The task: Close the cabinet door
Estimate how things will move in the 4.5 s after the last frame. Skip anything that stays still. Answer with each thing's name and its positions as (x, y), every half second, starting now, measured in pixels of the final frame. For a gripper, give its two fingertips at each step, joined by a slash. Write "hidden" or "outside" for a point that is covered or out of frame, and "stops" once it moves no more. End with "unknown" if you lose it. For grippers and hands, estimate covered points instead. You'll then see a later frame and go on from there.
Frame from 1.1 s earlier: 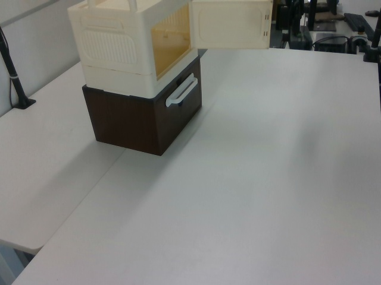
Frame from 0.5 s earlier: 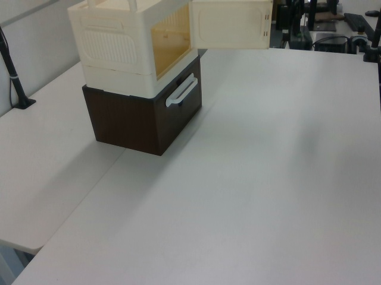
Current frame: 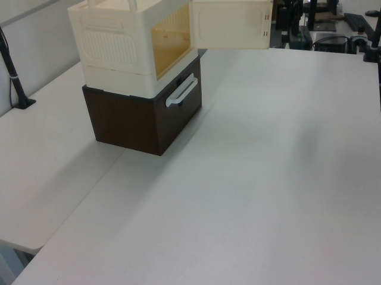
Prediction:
cream cabinet door with orange handle: (232, 24) (232, 24) (232, 24) (231, 25) (225, 30) (213, 36) (181, 40) (174, 39) stops
gripper: (295, 33)/(286, 42) (295, 39)/(291, 45) (291, 35)/(291, 35) (266, 19)/(267, 20) (245, 30)/(246, 30) (225, 47)/(226, 48) (190, 59)/(189, 60) (175, 50)/(175, 50) (173, 47)/(172, 48) (219, 56)/(218, 58)

